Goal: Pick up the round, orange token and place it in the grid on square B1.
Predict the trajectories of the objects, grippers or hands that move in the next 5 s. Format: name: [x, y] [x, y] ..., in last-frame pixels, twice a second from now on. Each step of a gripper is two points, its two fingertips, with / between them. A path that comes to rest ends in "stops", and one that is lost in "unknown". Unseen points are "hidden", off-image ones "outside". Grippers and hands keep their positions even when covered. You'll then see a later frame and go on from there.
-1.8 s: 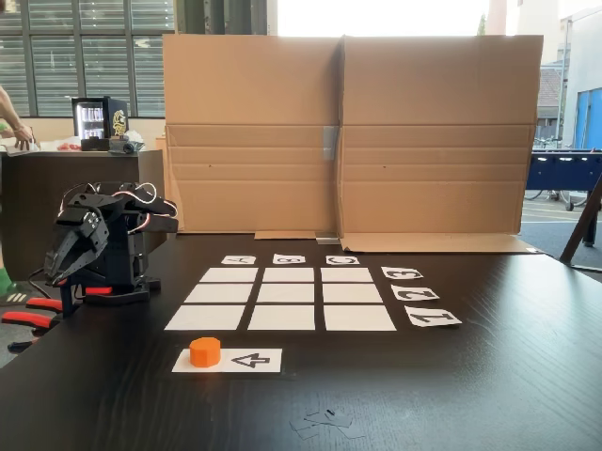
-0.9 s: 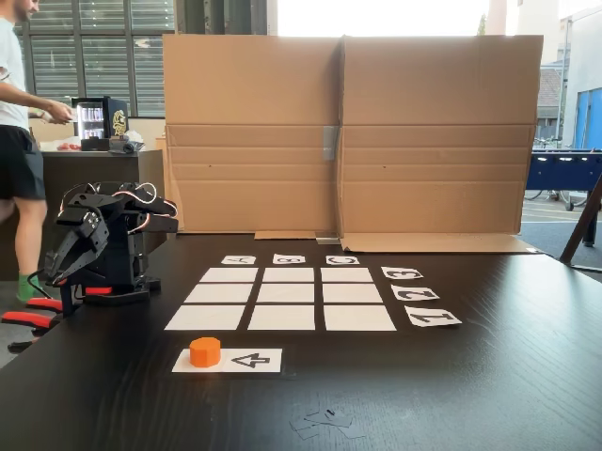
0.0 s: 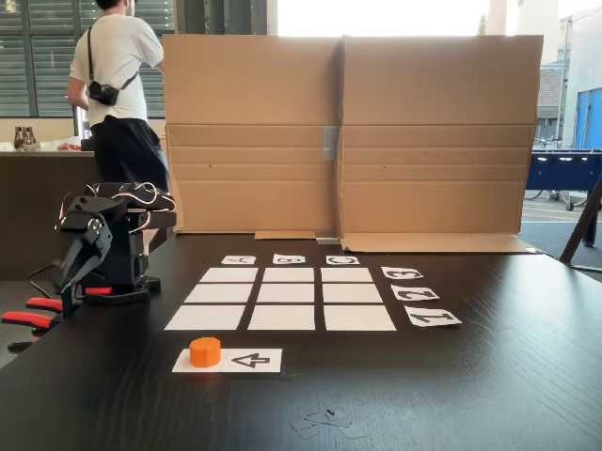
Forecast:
black robot gripper: [61, 292]/[57, 289] [66, 267]/[55, 252] [72, 252]/[46, 205] [79, 240]/[47, 149] [112, 254]/[106, 164] [140, 284]/[150, 212] [163, 312]/[181, 263] [180, 326]/[204, 292] [188, 334]/[214, 312] [193, 341]/[215, 333] [198, 349]/[217, 355]

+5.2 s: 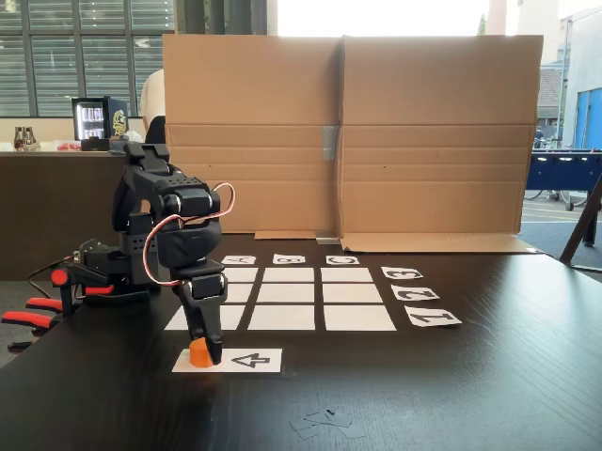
round orange token: [205, 352] [205, 343] [204, 289] [218, 231] [246, 243] [265, 264] [269, 292] [272, 306] [274, 312] stops
black robot gripper: [199, 352]/[217, 364] [198, 344]/[209, 353] [196, 291]/[209, 294] [209, 235]/[226, 230] [236, 250]/[256, 244] [255, 271]/[277, 267] [258, 296]/[281, 297] [262, 310]/[284, 312] [263, 312]/[293, 309] [250, 282]/[282, 245] [192, 225]/[194, 139]

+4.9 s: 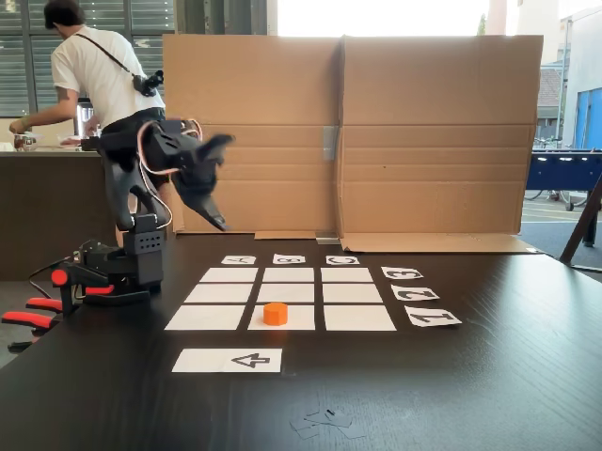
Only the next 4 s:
black robot gripper: [227, 229]/[233, 138] [55, 210]/[36, 145] [51, 268]/[45, 258] [53, 281]/[47, 276] [54, 286]/[48, 283] stops

